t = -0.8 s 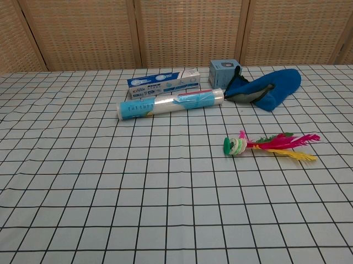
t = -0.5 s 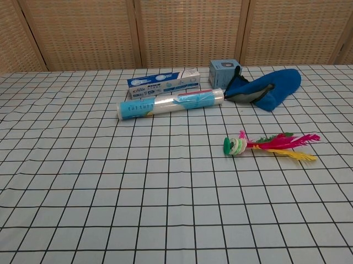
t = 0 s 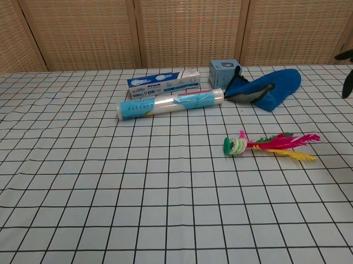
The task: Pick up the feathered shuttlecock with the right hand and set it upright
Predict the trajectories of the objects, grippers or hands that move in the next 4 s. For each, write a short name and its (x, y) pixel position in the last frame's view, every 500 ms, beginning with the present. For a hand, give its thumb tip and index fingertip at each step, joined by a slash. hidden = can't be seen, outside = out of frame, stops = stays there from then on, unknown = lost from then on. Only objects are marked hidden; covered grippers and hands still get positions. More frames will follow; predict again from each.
feathered shuttlecock: (270, 145) (270, 145) (270, 145) (269, 143) (276, 129) (287, 117) (288, 114) (279, 114) (275, 113)
five-fingered robot hand: (352, 116)/(344, 98) (322, 136)/(312, 124) (316, 141)/(309, 133) (311, 138)/(308, 133) (314, 109)/(312, 105) (317, 85)/(315, 81) (308, 88)/(299, 78) (292, 104)/(272, 85) outside

